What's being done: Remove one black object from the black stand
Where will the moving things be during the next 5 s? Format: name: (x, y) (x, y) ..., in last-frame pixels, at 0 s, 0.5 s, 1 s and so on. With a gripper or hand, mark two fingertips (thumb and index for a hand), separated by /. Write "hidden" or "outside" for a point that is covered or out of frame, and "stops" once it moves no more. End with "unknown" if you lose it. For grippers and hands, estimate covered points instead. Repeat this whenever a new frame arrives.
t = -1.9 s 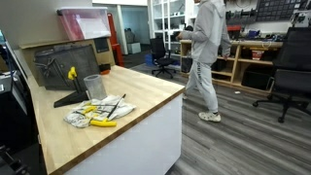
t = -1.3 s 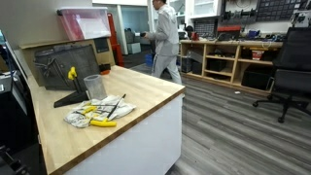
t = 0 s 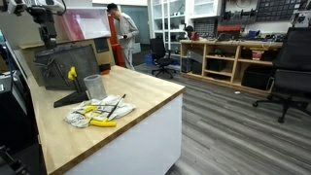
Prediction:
black hex key with yellow T-handle: (75, 81) (75, 81) (75, 81) (75, 81) (75, 81) (75, 81) (75, 81) (75, 81) (75, 81) (75, 80) (77, 73)
hand on the right: (123, 35)/(120, 38) (120, 35)/(118, 37) outside outside (120, 35)/(118, 36) (125, 34)/(122, 36) (129, 34)/(126, 37) (130, 35)/(127, 38) (129, 36)/(126, 39) (128, 37)/(125, 40) (131, 37)/(127, 40)
gripper: (55, 48)/(49, 50) (63, 48)/(56, 50) (66, 57)/(55, 58) (69, 61)/(55, 63) (76, 61)/(62, 63) (78, 67)/(63, 68) (80, 68)/(64, 69) (77, 70)/(67, 70) (74, 71)/(70, 71) (75, 70)/(71, 70) (75, 65)/(71, 65)

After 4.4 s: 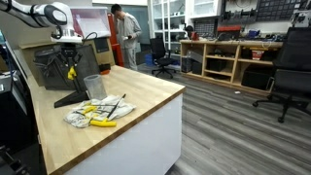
black hex key with yellow T-handle: (75, 81) (77, 75) (77, 66) (79, 59) (86, 57) (96, 57) (99, 66) (103, 75) (98, 91) (96, 95) (94, 99)
hand on the left: outside outside outside (122, 50)/(121, 52) (123, 49)/(121, 52) (123, 49)/(121, 52) (123, 49)/(121, 52) (123, 49)/(121, 52) (121, 36)/(119, 38) stops
gripper: (75, 71)/(70, 71) (75, 66)/(71, 66) (75, 57)/(71, 58) (76, 50)/(72, 50) (84, 52)/(80, 51) (93, 46)/(89, 45) (95, 49)/(93, 51) (95, 67)/(92, 70) (88, 84)/(85, 86) (86, 85)/(83, 88) (84, 77)/(75, 86)

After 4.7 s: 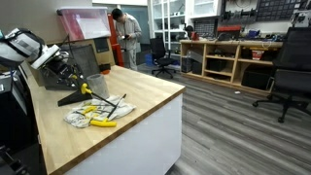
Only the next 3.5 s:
black hex key with yellow T-handle: (96, 96) (92, 100) (89, 105) stops
hand on the right: (127, 35)/(123, 38) (127, 34)/(123, 37) (127, 33)/(123, 36) (126, 33)/(123, 36) (125, 34)/(122, 36) (119, 34)/(117, 36) outside outside
gripper: (85, 83)/(80, 88) (83, 74)/(71, 85) (79, 67)/(63, 75) (73, 61)/(57, 65) (67, 59)/(51, 62) (57, 58)/(44, 59) (41, 56)/(34, 57) (20, 54)/(15, 54)

